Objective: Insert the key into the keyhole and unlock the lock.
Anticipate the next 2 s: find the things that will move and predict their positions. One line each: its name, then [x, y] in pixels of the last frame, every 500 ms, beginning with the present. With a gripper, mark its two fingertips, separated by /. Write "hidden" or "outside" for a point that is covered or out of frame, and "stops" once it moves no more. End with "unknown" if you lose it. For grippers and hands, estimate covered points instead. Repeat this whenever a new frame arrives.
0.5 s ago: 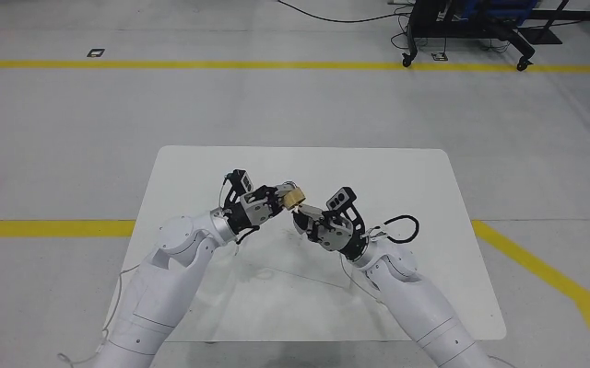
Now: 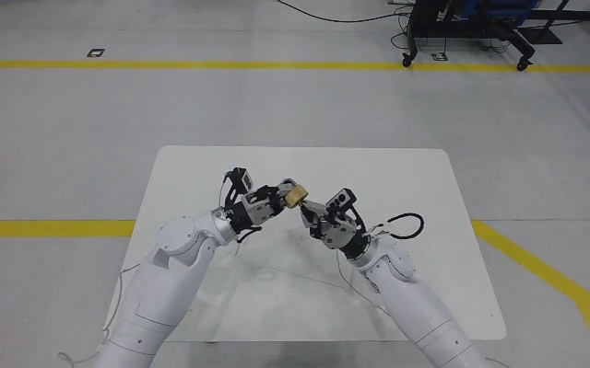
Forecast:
brass padlock: [293, 193] [286, 191] [298, 241] [291, 247] [291, 247]
small silver key: [303, 203] [298, 202] [303, 253] stops
robot's left gripper: [299, 187]/[299, 186] [288, 179]/[288, 179] [302, 236]/[303, 236] [277, 237]/[298, 240] [234, 178]/[280, 192]
robot's right gripper: [301, 202]/[301, 202] [333, 183]/[299, 212] [400, 172]/[339, 203] stops

